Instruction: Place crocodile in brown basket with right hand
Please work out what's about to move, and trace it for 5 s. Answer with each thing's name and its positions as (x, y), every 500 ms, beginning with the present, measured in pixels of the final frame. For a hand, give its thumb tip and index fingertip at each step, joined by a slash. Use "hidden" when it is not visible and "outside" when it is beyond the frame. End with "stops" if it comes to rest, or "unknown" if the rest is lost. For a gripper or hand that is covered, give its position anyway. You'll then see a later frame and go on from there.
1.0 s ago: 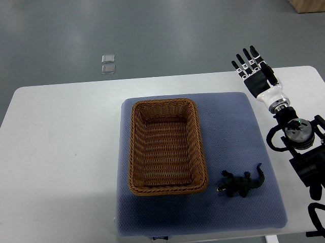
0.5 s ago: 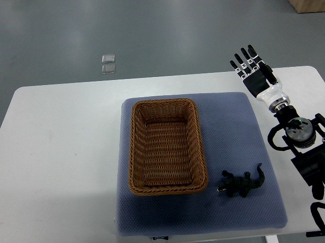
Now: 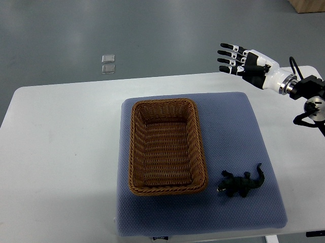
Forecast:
dark toy crocodile: (241, 184) (241, 184) (241, 184) (241, 184) (241, 184) (241, 184) (241, 184) (241, 182) (243, 172) (246, 156) (244, 131)
black and white robot hand: (240, 69)/(221, 45) (240, 109)/(219, 77) (264, 146)/(235, 116) (270, 177)/(238, 148) (257, 192)/(227, 161) (253, 195)/(226, 163) (250, 195)/(225, 166) (250, 189)/(228, 170) (251, 176)/(232, 162) (254, 159)/(237, 147) (253, 134)/(237, 123)

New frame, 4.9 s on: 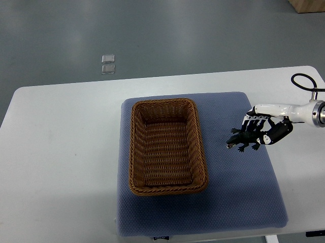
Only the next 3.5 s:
dark toy crocodile: (249, 138) (219, 109) (183, 115) (170, 130) (168, 139) (169, 142) stops
black and white robot hand: (258, 141)/(242, 130) (228, 111)/(212, 101) (191, 116)/(177, 107) (176, 131)/(163, 122) (173, 140)/(157, 127) (170, 115)/(157, 91) (195, 66)/(187, 38) (241, 37)/(231, 16)

